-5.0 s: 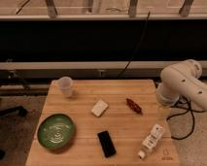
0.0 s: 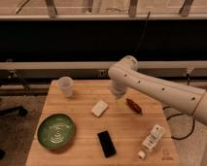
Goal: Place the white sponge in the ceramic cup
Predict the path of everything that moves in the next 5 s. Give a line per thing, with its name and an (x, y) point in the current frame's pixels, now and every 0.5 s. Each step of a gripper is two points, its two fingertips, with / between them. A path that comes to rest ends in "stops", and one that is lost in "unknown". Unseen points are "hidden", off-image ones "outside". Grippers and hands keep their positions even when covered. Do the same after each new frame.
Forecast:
robot's right gripper: (120, 109)/(109, 91) (118, 110)/(106, 93) (116, 111)/(104, 94) (114, 112)/(102, 95) (112, 113)/(100, 97) (111, 114)/(99, 99) (110, 115)/(98, 100) (109, 116)/(96, 102) (108, 117)/(96, 103) stops

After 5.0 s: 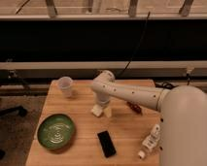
white sponge: (100, 108) (97, 106) (95, 103) (93, 101) (91, 98) (89, 96) (87, 93) (84, 91) (82, 89) (80, 86) (78, 84)
robot's right gripper: (108, 118)/(95, 104) (107, 117)/(95, 103) (105, 115)/(97, 106) (101, 111)/(100, 110) (102, 108)/(101, 107) (101, 100)/(100, 100) (98, 95)/(97, 94) (95, 90)/(94, 90) (89, 87)/(88, 86) (83, 85)/(83, 85) (81, 84)/(80, 83)

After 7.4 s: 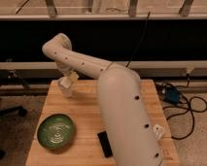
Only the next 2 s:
white sponge: (68, 81) (65, 80) (63, 80) (61, 80) (61, 80)
robot's right gripper: (74, 83)/(69, 80) (70, 80)/(69, 80) (67, 80)/(65, 79) (69, 83)/(60, 77) (72, 85)/(57, 74)

